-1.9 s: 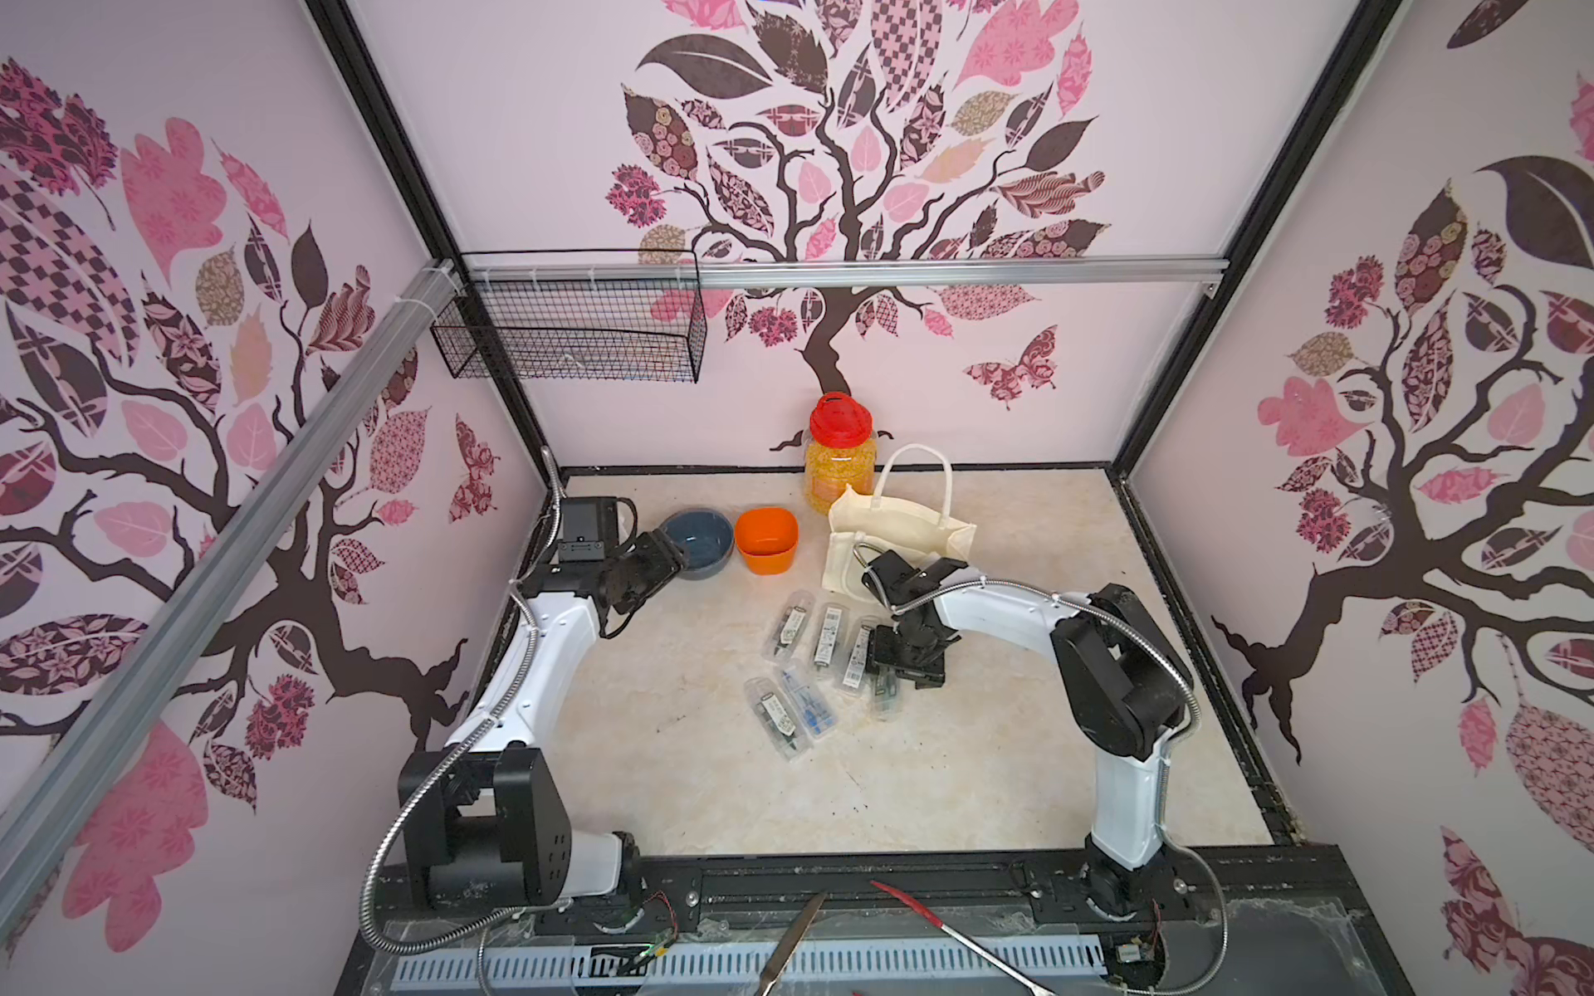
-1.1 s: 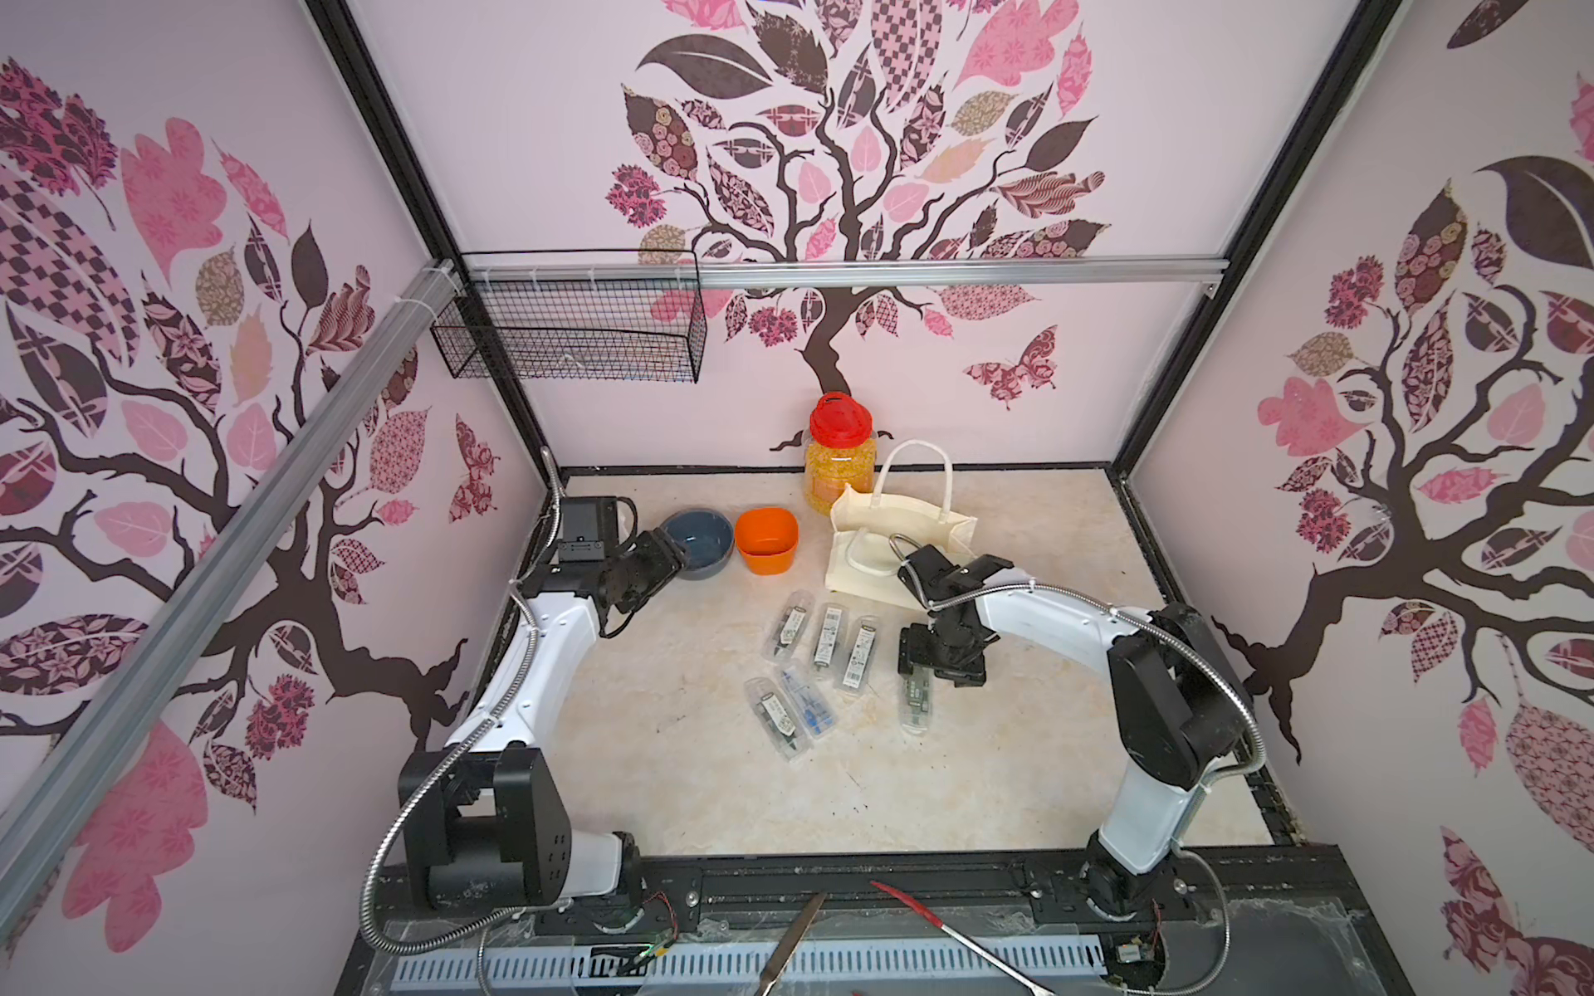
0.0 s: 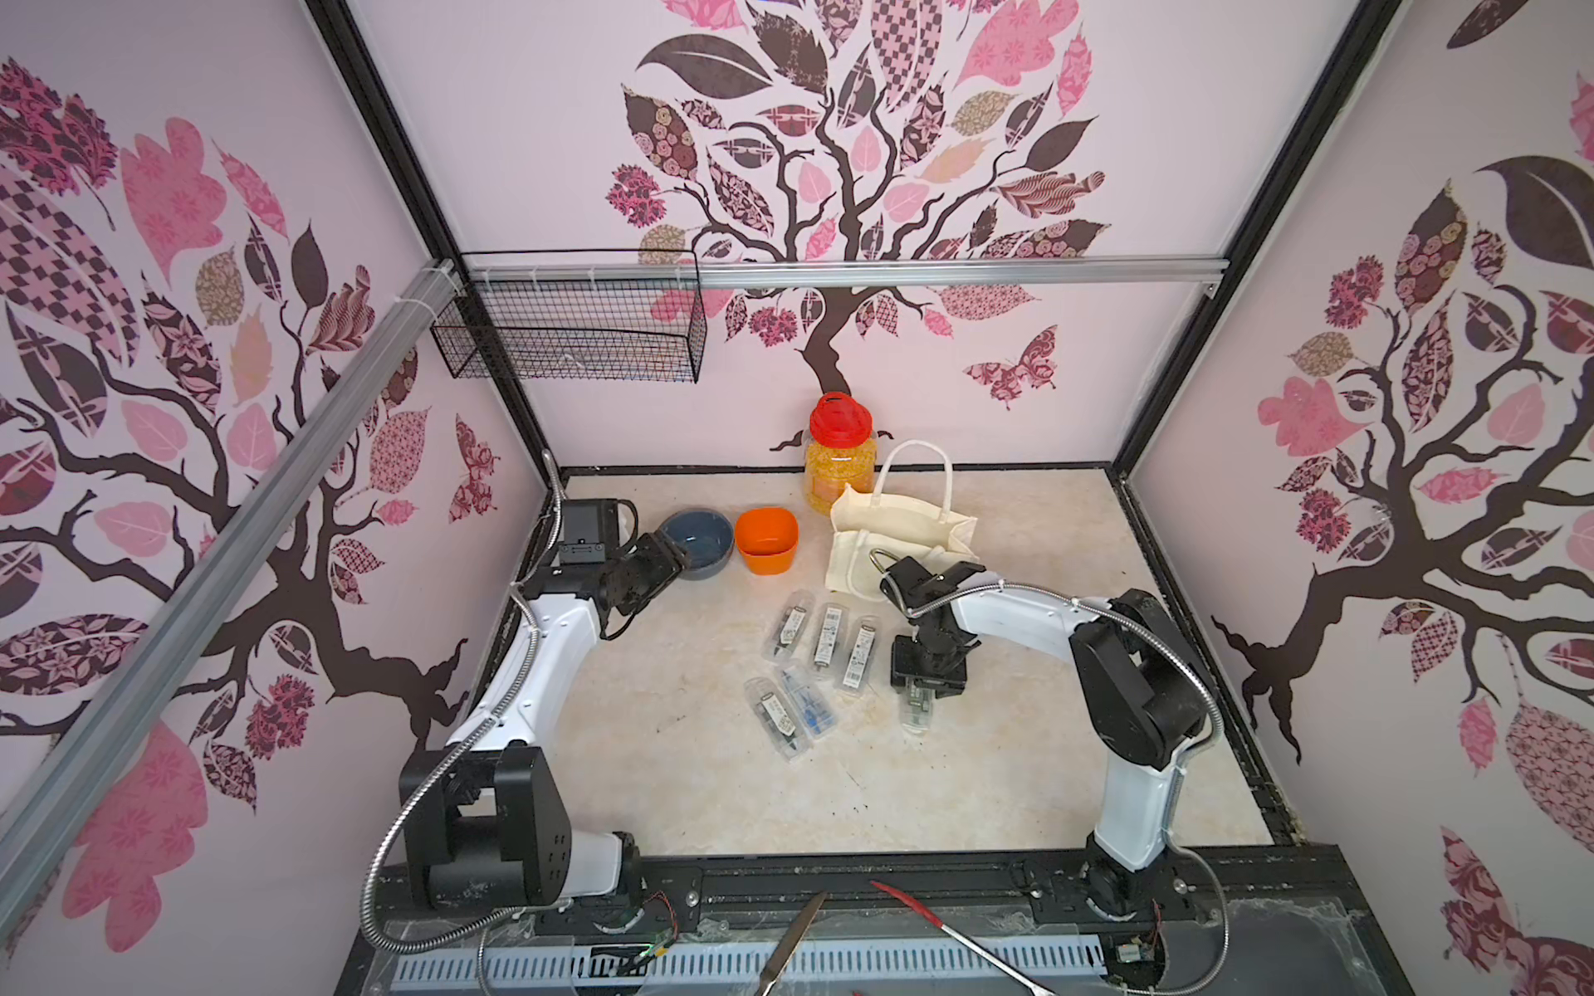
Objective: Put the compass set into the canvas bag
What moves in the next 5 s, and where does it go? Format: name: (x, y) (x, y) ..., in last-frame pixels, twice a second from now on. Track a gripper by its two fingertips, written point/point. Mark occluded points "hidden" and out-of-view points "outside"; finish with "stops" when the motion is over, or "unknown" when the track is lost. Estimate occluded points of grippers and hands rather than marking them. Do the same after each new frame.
clear compass case with green contents: (917, 697) (929, 695) (941, 693) (944, 690) (952, 690) (961, 682) (971, 586) (947, 491) hidden hidden hidden
robot's right gripper: (900, 690)/(936, 695) (914, 687)/(942, 690) (927, 683)/(961, 683) (924, 679)/(965, 678) (931, 685)/(963, 684) (942, 671)/(972, 670) (959, 565)/(992, 557) (909, 470)/(937, 454) (891, 510)/(909, 487) (889, 518)/(903, 493) (885, 525)/(898, 499)

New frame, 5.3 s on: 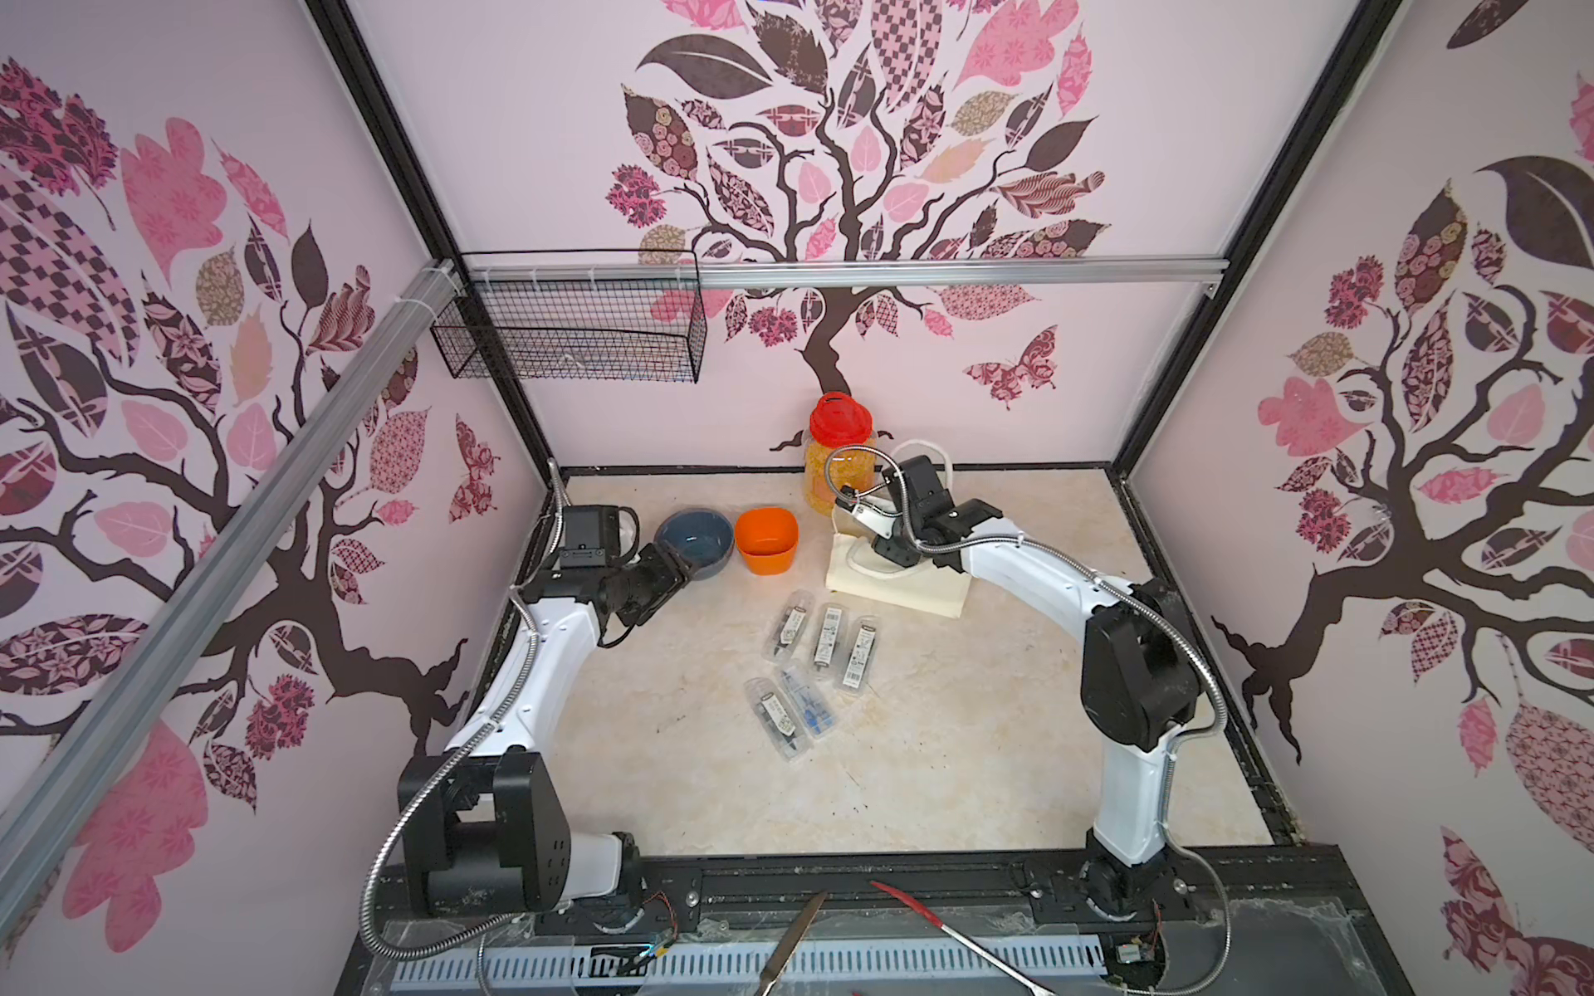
clear compass case with white label: (859, 655) (859, 655) (859, 655) (859, 655) (859, 655) (859, 655) (859, 655) (864, 658) (873, 662) (882, 666) (896, 667)
robot's left gripper: (668, 592)/(695, 567) (669, 592)/(696, 567) (668, 594)/(695, 569) (671, 593)/(698, 568) (679, 618)/(706, 593) (677, 629)/(705, 603) stops
robot's right gripper: (884, 540)/(897, 514) (881, 538)/(901, 501) (898, 464)/(940, 428) (924, 545)/(967, 544) (872, 647)/(913, 665) (851, 653)/(891, 675) (848, 652)/(886, 671) (846, 652)/(885, 669) (863, 659)/(901, 670) stops

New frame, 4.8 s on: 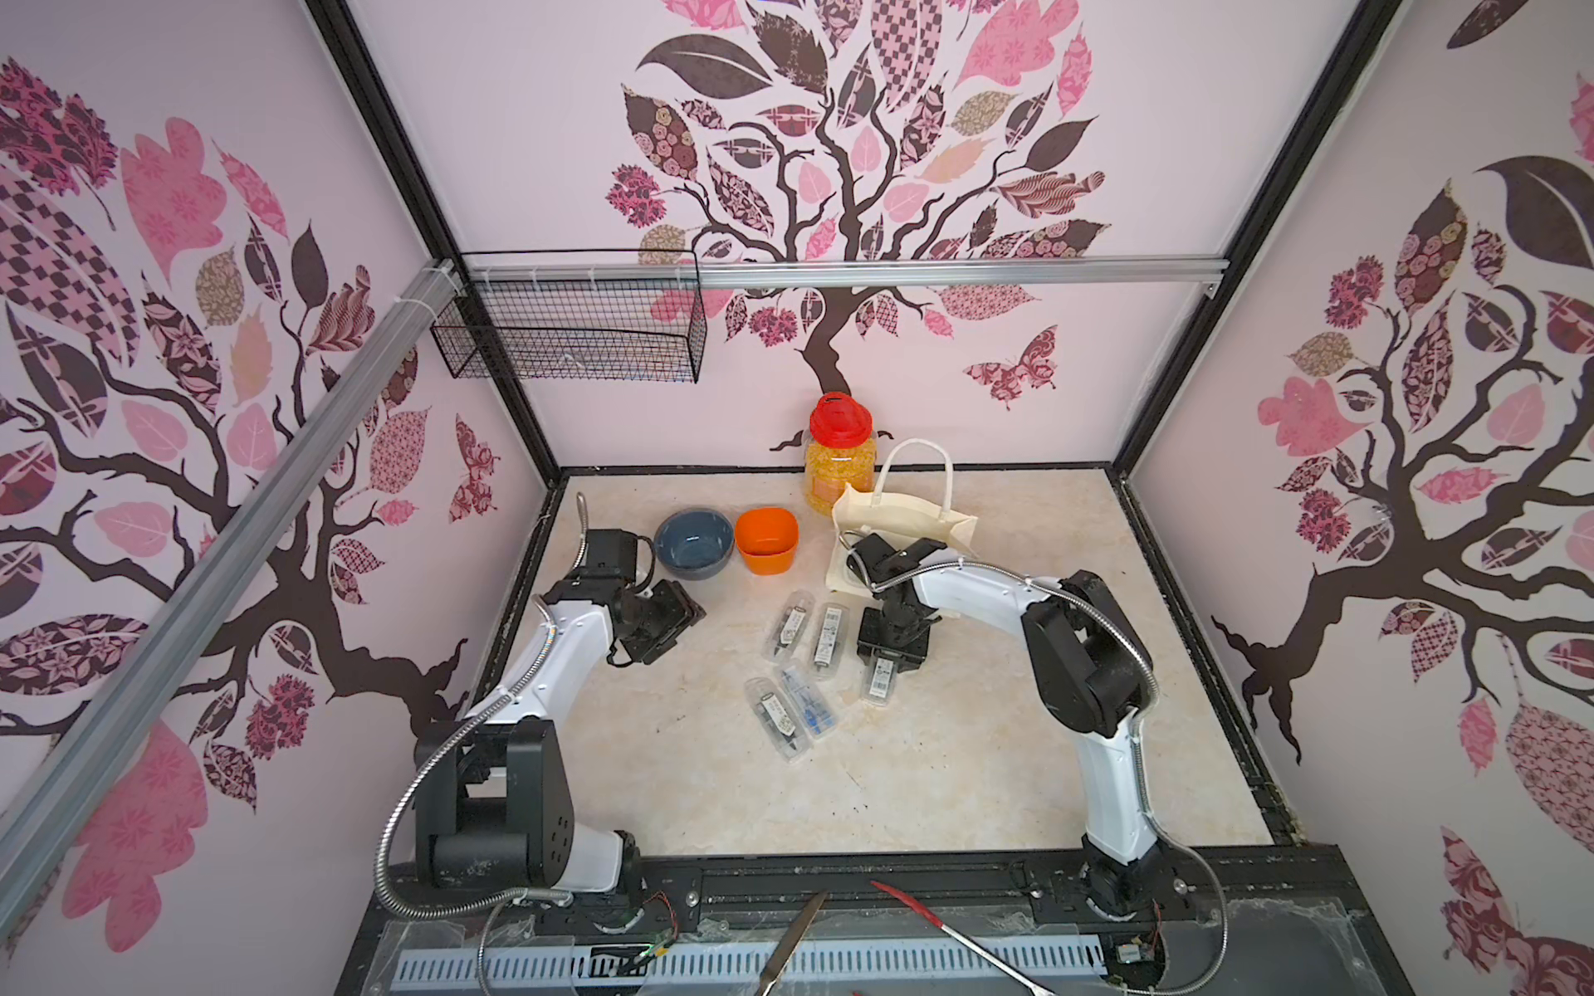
clear compass case with white label: (884, 667) (909, 667) (980, 605) (981, 524) hidden hidden hidden hidden (889, 530) stops
robot's left gripper: (676, 640)/(704, 614) (676, 640)/(704, 614) (676, 636)/(703, 610) (676, 633)/(703, 607) (677, 637)/(704, 611) (678, 641)/(705, 615) (678, 641)/(705, 615) (678, 641)/(705, 615) (690, 648)/(718, 623) (720, 687)/(751, 661) (738, 733)/(771, 711)
robot's right gripper: (867, 663)/(896, 670) (893, 662)/(922, 667) (979, 602)/(1011, 607) (966, 480)/(997, 470) (900, 477)/(920, 454) (895, 507)/(909, 482) (896, 525)/(910, 497) (894, 529)/(909, 499) (882, 483)/(919, 441) (912, 483)/(972, 458) (939, 516)/(1001, 494)

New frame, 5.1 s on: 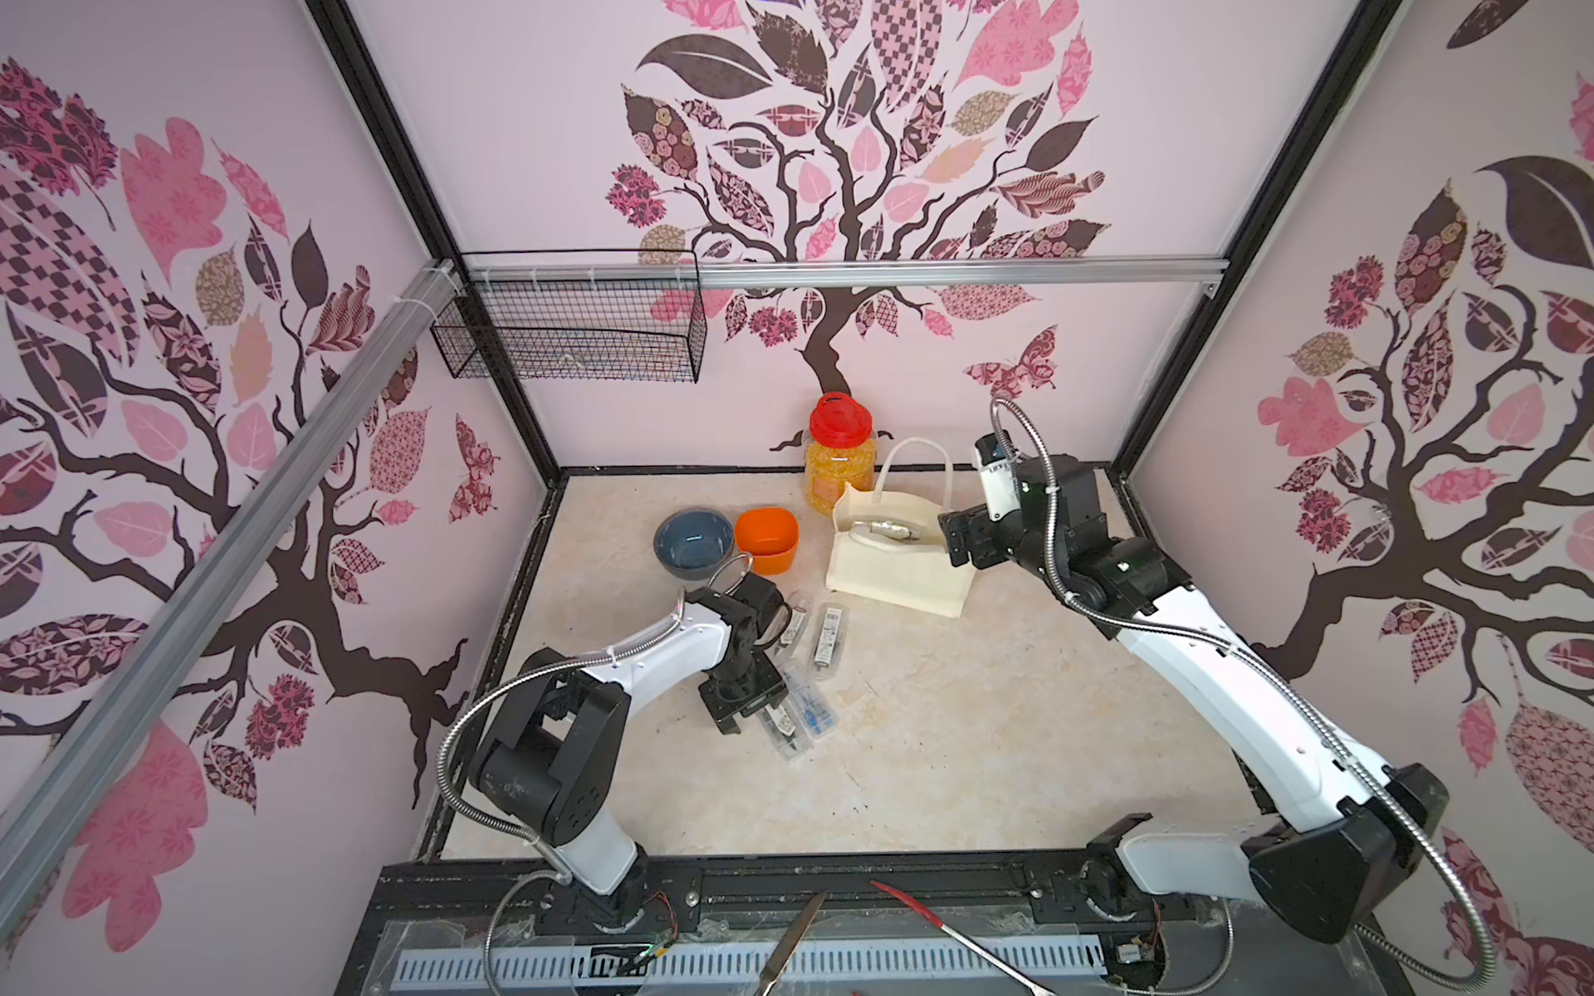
clear compass case with dark contents: (777, 717) (777, 717) (776, 718) (774, 710) (785, 646) (830, 536) (882, 491) (907, 495) (908, 508) (902, 521) (902, 523)
robot's left gripper: (739, 730)/(773, 708) (752, 724)/(787, 703) (757, 734)/(790, 714) (762, 732)/(787, 716) (765, 648)/(791, 633) (818, 519)/(841, 501) (863, 488)/(881, 467) (899, 488)/(914, 468) (894, 508)/(907, 487) (890, 518)/(902, 497) (891, 523)/(904, 499)
robot's right gripper: (940, 519)/(1002, 497) (942, 527)/(1004, 503) (944, 528)/(1005, 505) (945, 527)/(1007, 504) (955, 521)/(1020, 498) (986, 511)/(1056, 500) (990, 532)/(1059, 521) (991, 545)/(1060, 535) stops

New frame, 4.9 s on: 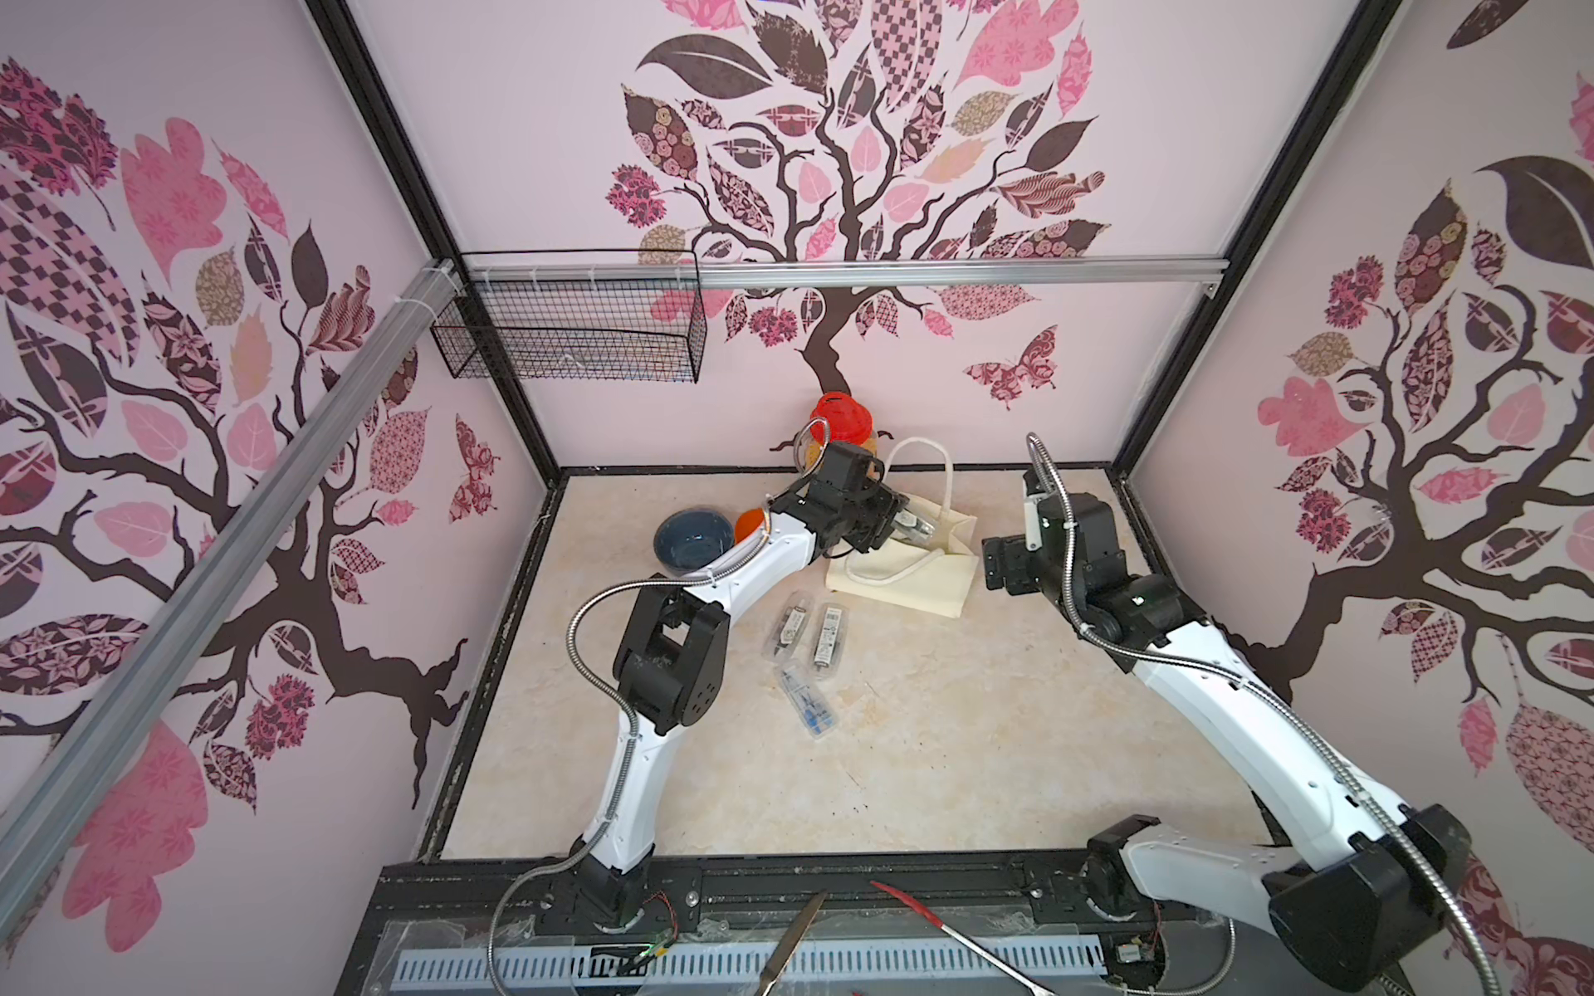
robot's left gripper: (891, 523)/(903, 500) (890, 524)/(906, 494) (882, 493)/(900, 462) (768, 517)/(790, 484) (752, 655)/(781, 625) (769, 695)/(799, 667) (780, 713)/(812, 686) (785, 715)/(818, 689) (784, 715)/(818, 690) (789, 715)/(817, 695) (790, 703)/(813, 686)

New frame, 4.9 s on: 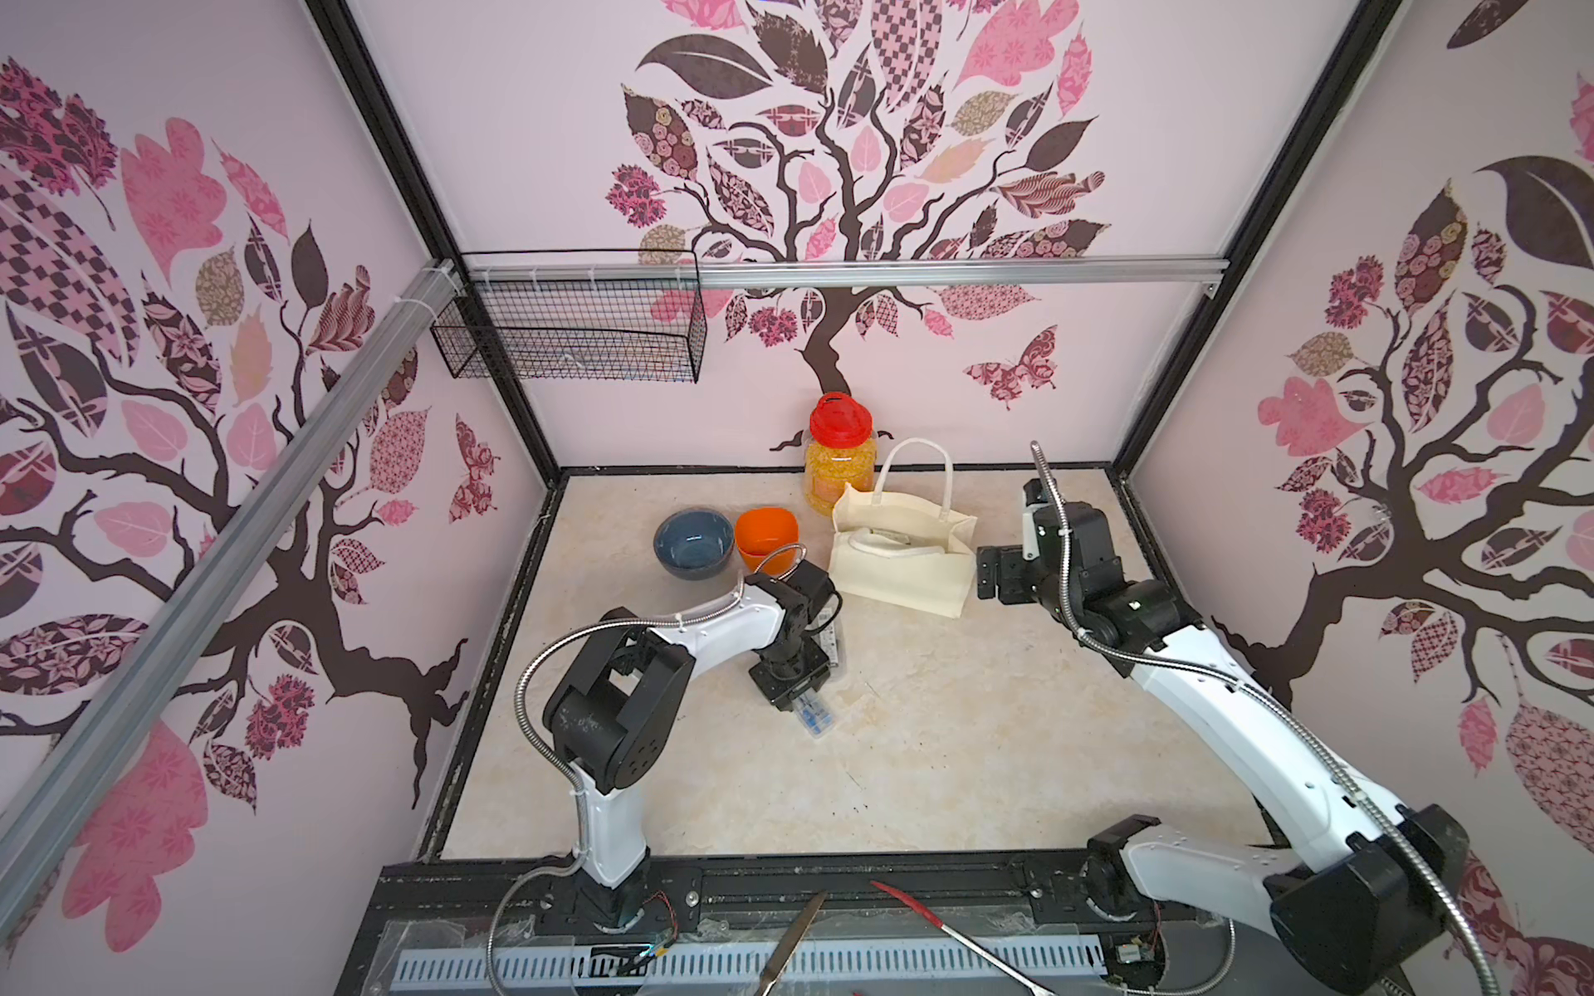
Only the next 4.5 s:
clear compass case with blue contents: (802, 700) (809, 626) (830, 543) (874, 499) (906, 500) (917, 512) (914, 526) (914, 529) hidden hidden
robot's left gripper: (791, 708)/(813, 691) (793, 664)/(815, 647) (813, 538)/(832, 518) (871, 490)/(887, 470) (901, 498)/(914, 478) (905, 522)/(915, 502) stops

